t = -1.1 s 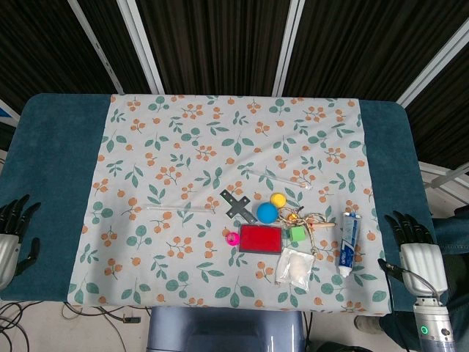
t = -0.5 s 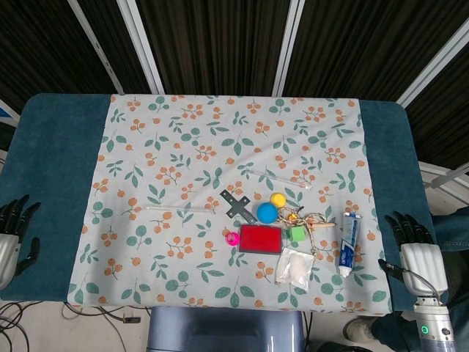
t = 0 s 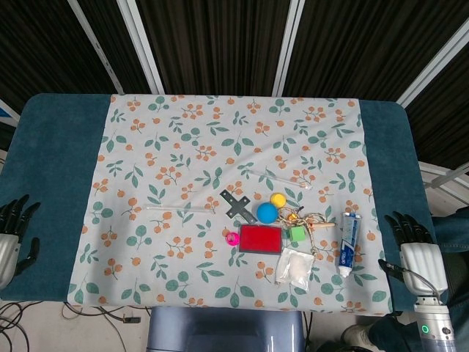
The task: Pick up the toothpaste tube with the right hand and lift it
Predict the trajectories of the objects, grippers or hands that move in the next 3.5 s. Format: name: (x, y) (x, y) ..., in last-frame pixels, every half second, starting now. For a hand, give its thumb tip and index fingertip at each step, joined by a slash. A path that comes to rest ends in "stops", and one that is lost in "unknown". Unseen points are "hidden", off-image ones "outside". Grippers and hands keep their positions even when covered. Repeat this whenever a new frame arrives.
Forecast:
blue and white toothpaste tube: (349, 243) (349, 243) (348, 243) (346, 243) (341, 243) (339, 243) (337, 241) (331, 228)
right robot hand: (380, 261)/(386, 216) (377, 263)/(375, 221) (369, 269)/(356, 233) (354, 268)/(339, 241) (346, 263)/(334, 241) (344, 263)/(331, 241) (339, 258)/(330, 237) (334, 240)/(329, 220)

